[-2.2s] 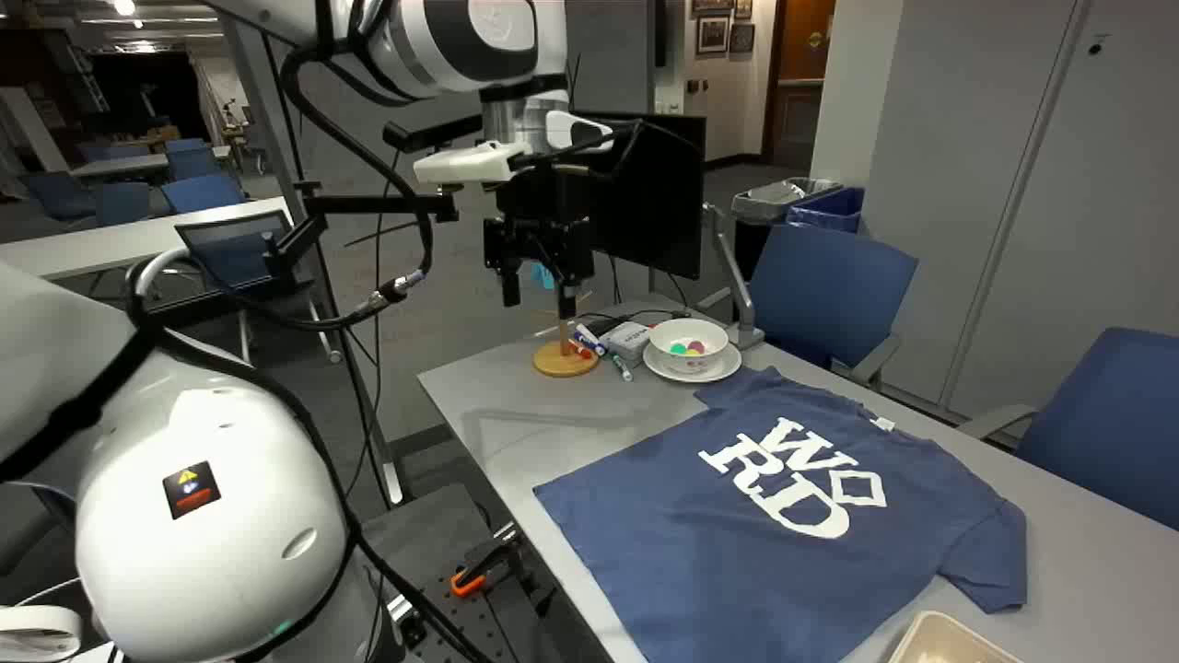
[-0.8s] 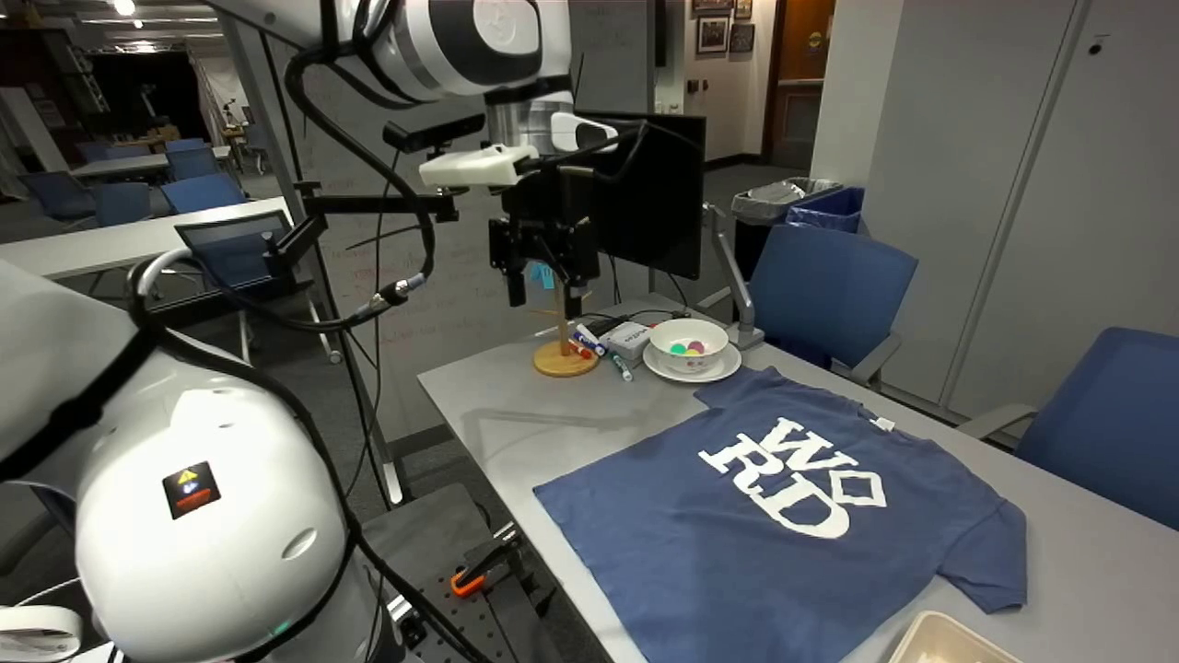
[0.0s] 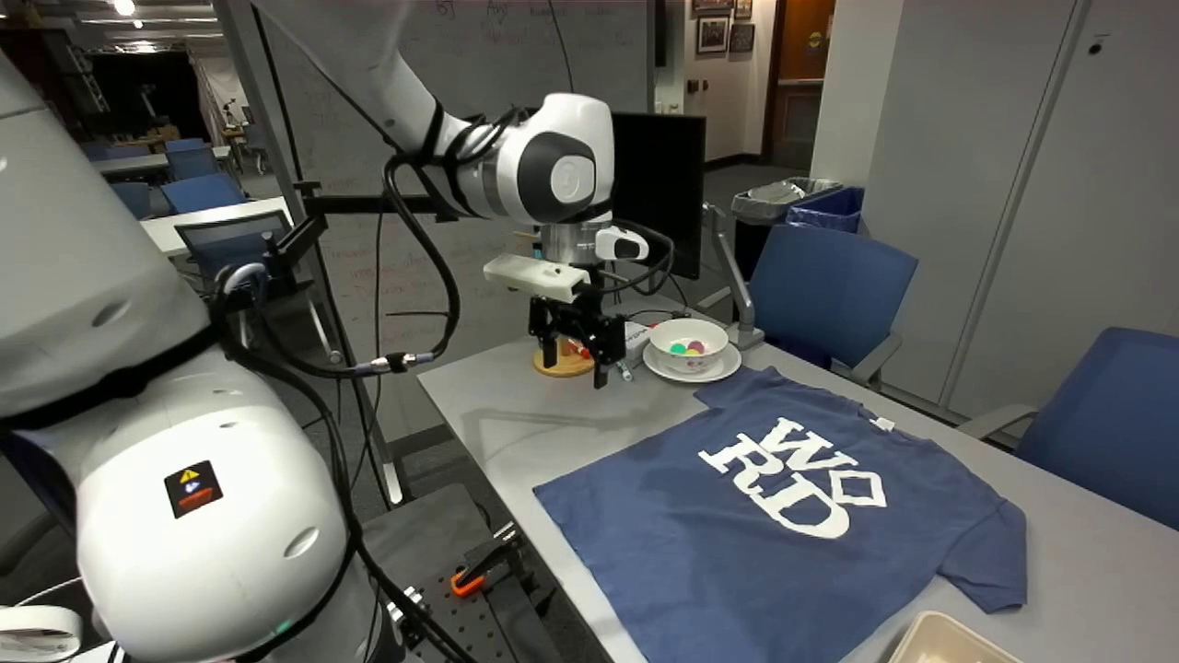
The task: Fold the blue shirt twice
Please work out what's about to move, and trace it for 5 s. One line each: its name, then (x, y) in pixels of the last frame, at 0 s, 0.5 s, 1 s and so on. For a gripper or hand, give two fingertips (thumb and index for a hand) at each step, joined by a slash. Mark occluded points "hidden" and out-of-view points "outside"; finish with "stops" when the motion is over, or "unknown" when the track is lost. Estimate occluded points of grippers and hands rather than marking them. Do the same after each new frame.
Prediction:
blue t-shirt: (779, 523) (779, 523) (779, 523) (779, 523) (779, 523) (774, 523) (765, 524) (748, 526) (752, 525) (765, 519) (791, 505)
gripper: (600, 384)/(554, 367) (595, 396)/(550, 377) (601, 438)/(558, 420) (576, 460)/(534, 444) (565, 485)/(525, 469) (563, 500)/(533, 487) (552, 496)/(545, 494) (519, 510)/(519, 510) (543, 502)/(543, 502) (641, 441)/(641, 441) (720, 374)/(720, 374)

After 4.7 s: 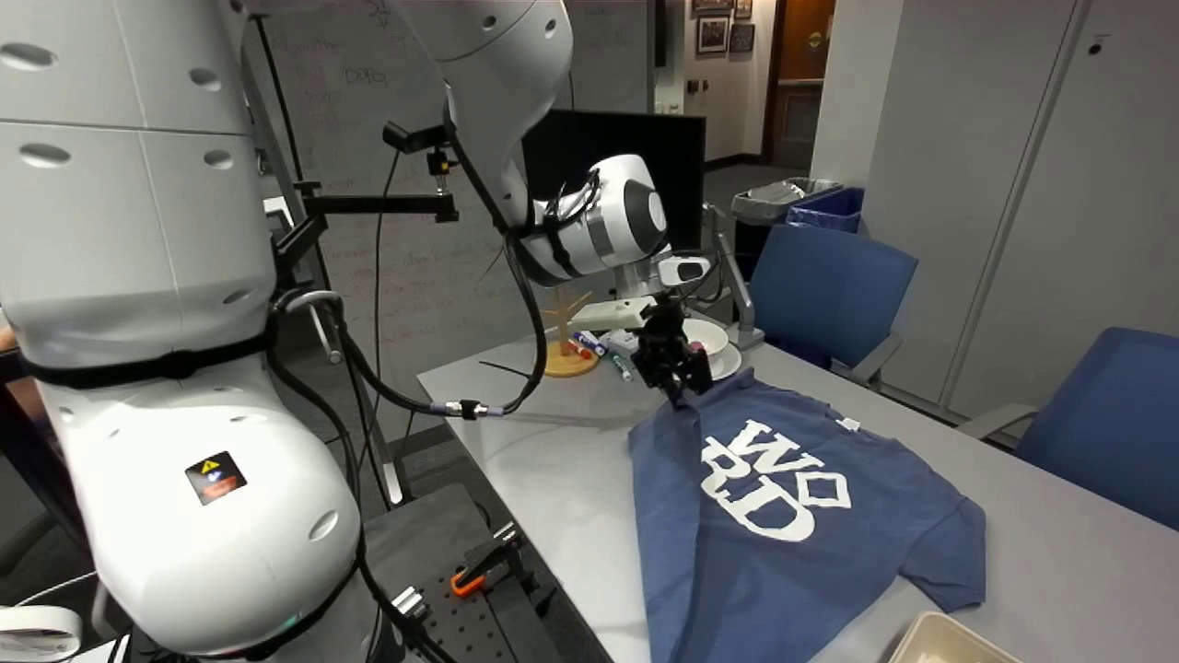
blue t-shirt: (777, 510) (802, 500) (811, 489) (812, 477) stops
human hand: outside outside outside outside (109, 344)/(129, 359) (56, 369)/(94, 383) (24, 383)/(74, 398) outside outside (23, 398)/(53, 411) (48, 402)/(93, 402)
gripper: (681, 409)/(681, 409) (747, 353)/(747, 353) (773, 334)/(773, 334) (754, 326)/(754, 326) (735, 329)/(723, 327) (738, 368)/(705, 362) (753, 410)/(712, 397) (758, 421)/(715, 402) (762, 428)/(719, 409) (866, 469)/(803, 447) (913, 466)/(841, 448)

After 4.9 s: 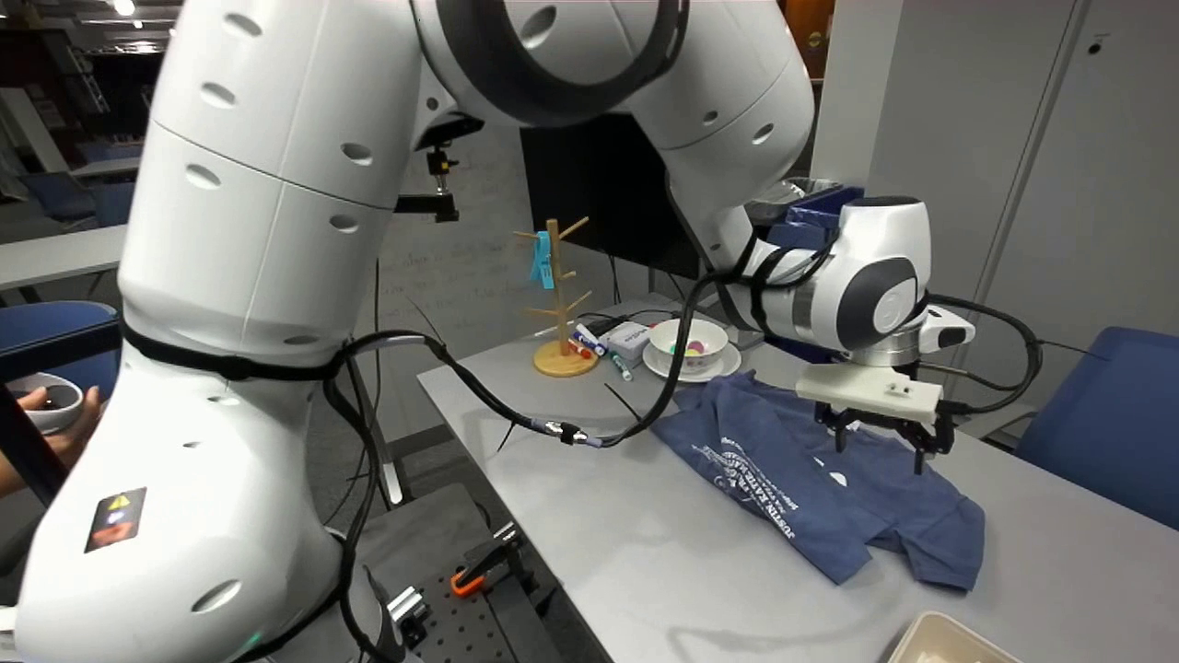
human hand: (44, 392)/(94, 390) (57, 427)/(91, 435) (66, 453)/(88, 468) outside outside outside outside outside (79, 394)/(101, 425) (84, 426)/(106, 444) (88, 453)/(111, 460)
gripper: (919, 471)/(846, 452) (907, 465)/(838, 447) (903, 478)/(833, 464) (914, 501)/(844, 486) (908, 508)/(848, 493) (910, 521)/(852, 504) (901, 523)/(871, 513) (891, 514)/(890, 514) (905, 503)/(904, 503) (973, 444)/(972, 444) (981, 426)/(980, 426)

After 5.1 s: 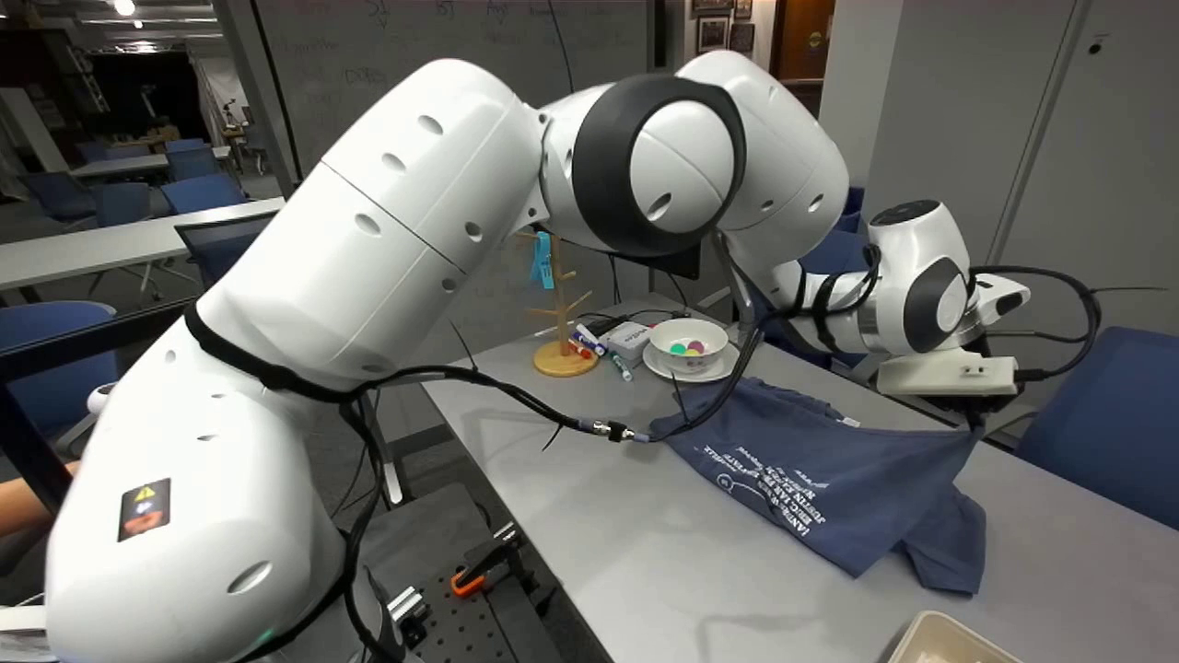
blue t-shirt: (825, 479) (824, 482) (823, 483) (823, 483) (823, 483) (823, 483) (822, 483) (813, 486) (800, 493) (777, 513) (752, 530)
human hand: (88, 453)/(111, 460) (45, 382)/(106, 382) (63, 396)/(95, 419) (85, 420)/(101, 436) (82, 429)/(100, 443) (78, 442)/(96, 460) (77, 455)/(92, 475) outside outside outside outside
gripper: (982, 428)/(981, 428) (1008, 434)/(967, 433) (934, 402)/(870, 392) (844, 415)/(795, 393) (816, 456)/(770, 429) (826, 466)/(776, 442) (814, 482)/(765, 460) (811, 485)/(763, 463) (786, 504)/(739, 480) (759, 520)/(713, 494) (728, 534)/(683, 505)

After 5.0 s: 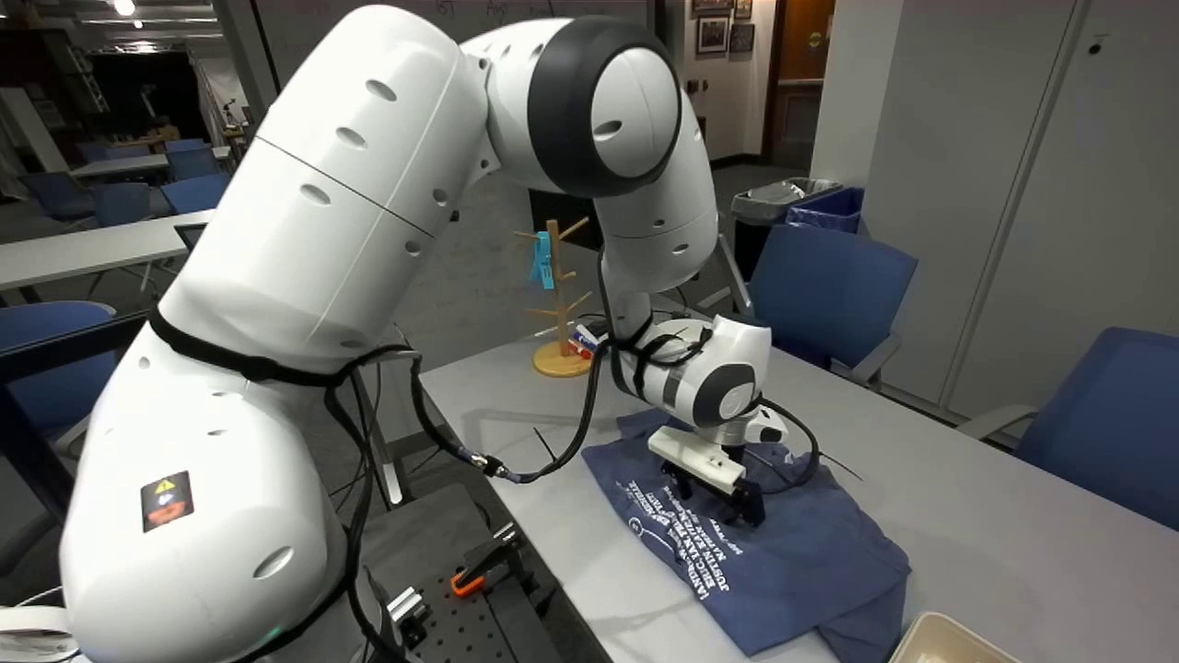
blue t-shirt: (752, 530) (752, 530) (752, 530) (752, 530) (752, 530) (752, 530) (752, 530) (751, 528) (748, 516) (745, 503) (755, 511)
gripper: (728, 534)/(683, 505) (726, 490)/(678, 466) (735, 417)/(683, 403) (718, 396)/(669, 387) (708, 403)/(663, 393) (703, 412)/(660, 402) (705, 426)/(664, 415) (701, 425)/(683, 420) (696, 419)/(692, 418) (701, 382)/(697, 381) (722, 378)/(717, 377)

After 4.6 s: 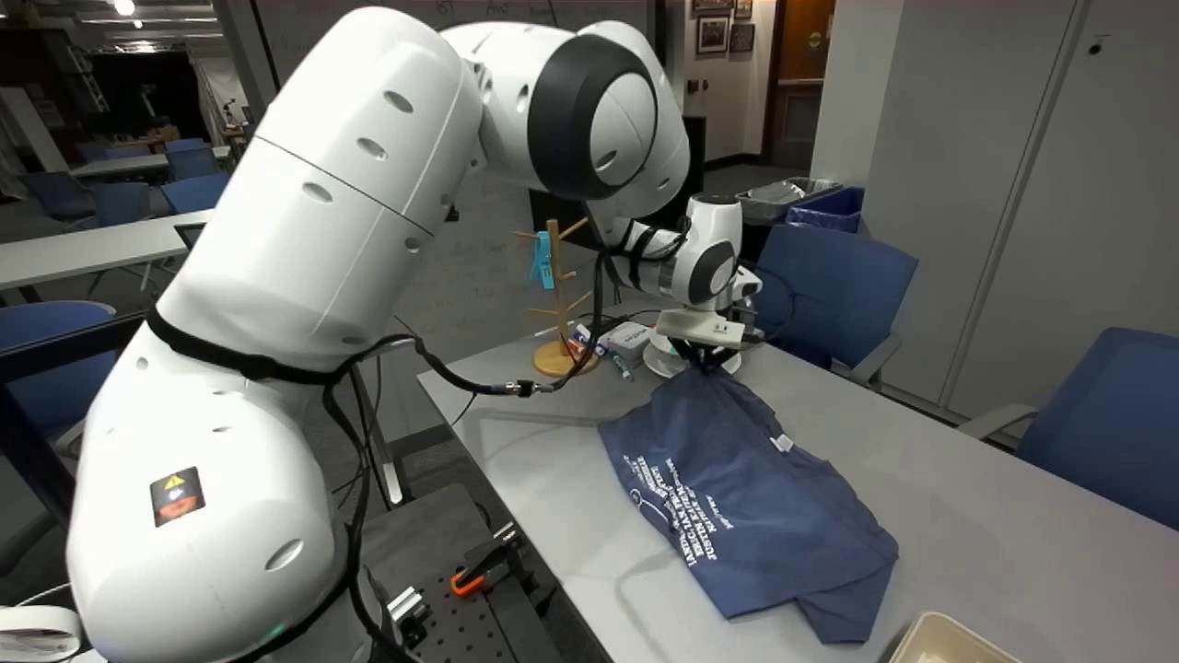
blue t-shirt: (744, 501) (757, 514) (771, 526) (783, 538) stops
human hand: outside outside outside outside outside (17, 389)/(46, 402) (41, 396)/(71, 418) (42, 422)/(68, 442) outside outside outside
gripper: (703, 377)/(699, 376) (729, 382)/(724, 381) (794, 415)/(789, 414) (840, 474)/(815, 467) (833, 459)/(773, 445) (786, 423)/(731, 410) (767, 441)/(718, 426) (756, 454)/(715, 442) (752, 467)/(724, 457) (746, 464)/(744, 463) (742, 454)/(740, 453)

